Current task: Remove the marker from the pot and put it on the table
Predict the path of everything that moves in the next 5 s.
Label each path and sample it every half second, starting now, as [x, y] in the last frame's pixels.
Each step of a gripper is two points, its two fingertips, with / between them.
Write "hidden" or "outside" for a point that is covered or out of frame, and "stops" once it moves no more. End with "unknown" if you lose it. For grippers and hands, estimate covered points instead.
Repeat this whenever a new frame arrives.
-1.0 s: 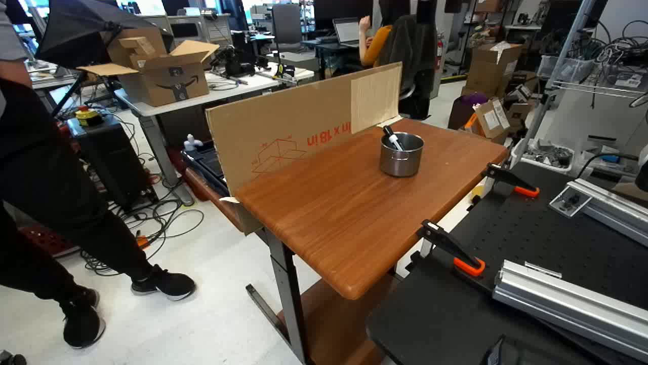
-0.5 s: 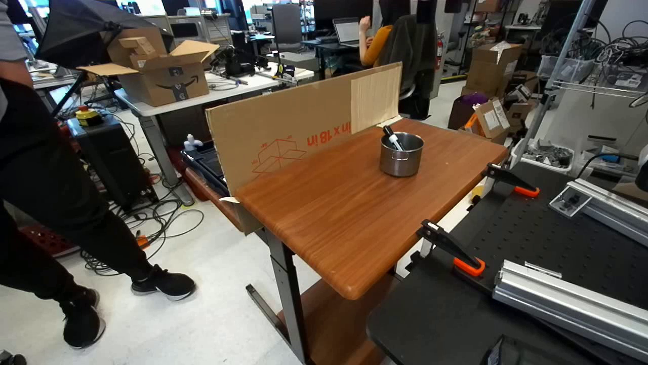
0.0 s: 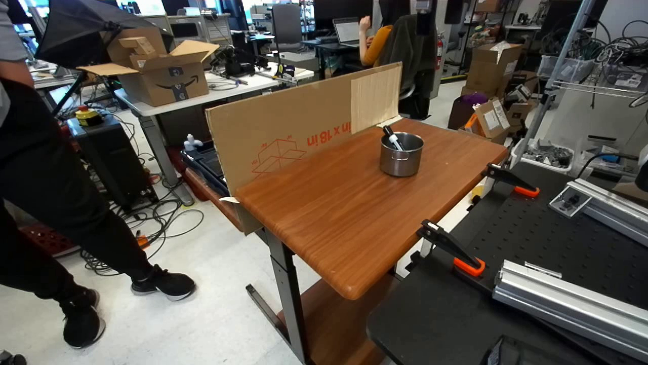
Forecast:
white marker with black cap: [400, 148] [400, 148] [400, 148] [400, 148] [400, 148] [400, 148] [400, 147] [400, 147] [400, 145] [401, 137] [399, 117]
gripper: [452, 23]/[428, 34] [429, 61]/[405, 74] [417, 85]/[394, 100] [410, 103]/[387, 118] [406, 116]/[384, 130] [401, 123]/[381, 137] [391, 130]/[383, 135] [388, 131]/[383, 134] [388, 130]/[384, 133] [391, 122]/[387, 125] [390, 95]/[385, 98]

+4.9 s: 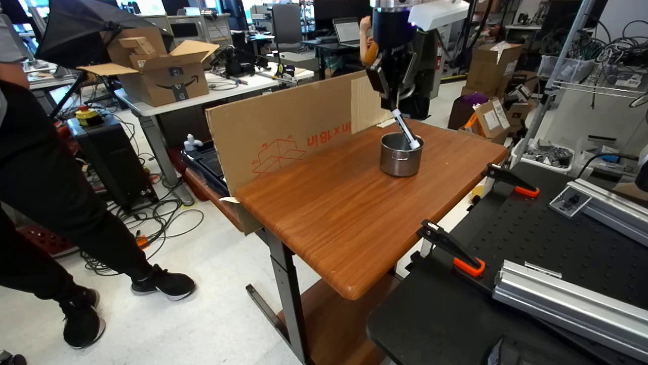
white marker with black cap: [402, 124] [392, 99] [378, 116] [363, 143] [351, 168] [350, 177] [349, 181] stops
gripper: [391, 105]/[387, 108] [385, 76]/[379, 78] [367, 91]/[361, 94] [352, 120]/[347, 123] [338, 147]/[333, 150] [334, 163]/[329, 166] [332, 172]/[326, 176] [330, 175]/[324, 179] [334, 167]/[314, 180] [337, 162]/[312, 179] [333, 156]/[308, 173]

